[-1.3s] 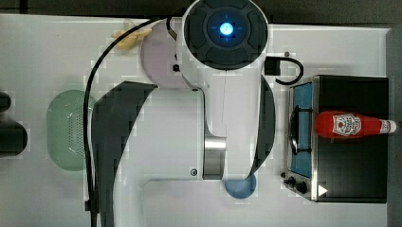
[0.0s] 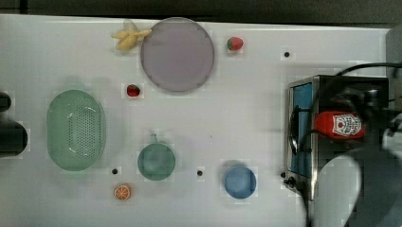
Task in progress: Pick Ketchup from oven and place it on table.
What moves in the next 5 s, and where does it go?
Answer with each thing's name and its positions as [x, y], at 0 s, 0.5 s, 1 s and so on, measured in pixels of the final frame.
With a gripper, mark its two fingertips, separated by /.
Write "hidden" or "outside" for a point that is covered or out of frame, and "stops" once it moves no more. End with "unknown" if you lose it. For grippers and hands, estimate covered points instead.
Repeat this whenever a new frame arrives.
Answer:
red ketchup bottle: [351, 125] [351, 125] [351, 125] [351, 125] [356, 124] hidden [349, 93] [279, 83] [202, 73] [210, 89] [218, 106]
gripper: [360, 144]/[349, 101] [384, 150]/[381, 111] [360, 140]/[357, 106] [341, 135]/[340, 104] [344, 135]/[343, 113] [352, 128]/[351, 104] [345, 123]/[337, 94] [237, 103]/[217, 79] [204, 120]/[186, 103] [222, 135]/[209, 121] [224, 144]/[210, 127]

